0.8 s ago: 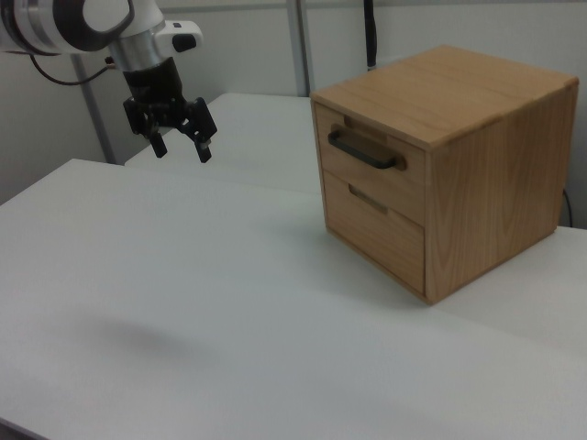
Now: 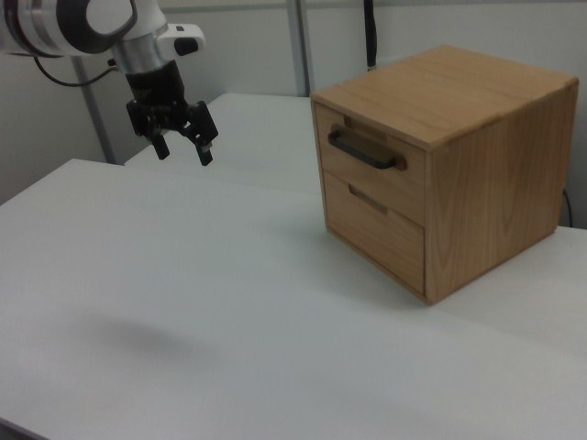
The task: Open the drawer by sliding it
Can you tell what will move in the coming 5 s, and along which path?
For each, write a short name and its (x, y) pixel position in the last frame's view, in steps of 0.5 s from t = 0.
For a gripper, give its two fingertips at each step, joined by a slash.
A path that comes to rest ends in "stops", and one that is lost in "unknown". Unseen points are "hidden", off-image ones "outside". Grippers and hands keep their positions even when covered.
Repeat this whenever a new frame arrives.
gripper: (208, 163)/(168, 158) (216, 171)/(178, 165) (236, 170)/(212, 153) (261, 166)/(262, 133) (317, 141)/(322, 121) (342, 148)/(346, 130) (346, 159)/(351, 141) (349, 162)/(353, 146) (351, 155)/(353, 146) (361, 171)/(365, 154) (364, 167)/(367, 156)

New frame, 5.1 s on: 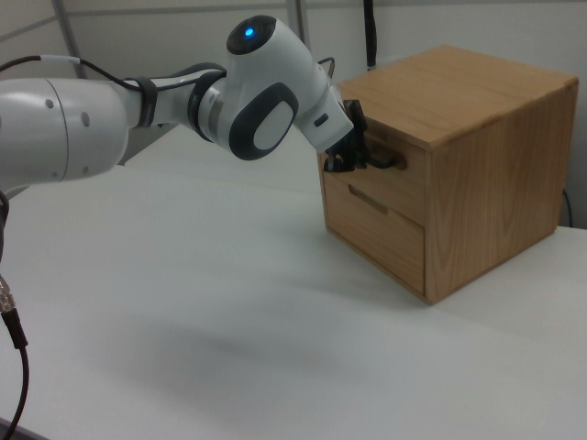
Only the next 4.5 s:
wooden drawer with black handle: (434, 136) (418, 143) (403, 150) (386, 158) (369, 164) (353, 170) (337, 175) (333, 177) stops
wooden cabinet: (446, 167) (446, 167) (446, 167) (446, 167) (442, 167) (433, 169) (426, 170) stops
gripper: (364, 167)/(366, 156) (362, 167)/(364, 156) (325, 182)/(328, 173) (300, 196)/(303, 187) (286, 200)/(289, 191) (272, 203)/(276, 194) (233, 210)/(238, 190) (220, 218)/(214, 188) (212, 202)/(184, 179) (222, 183)/(180, 172)

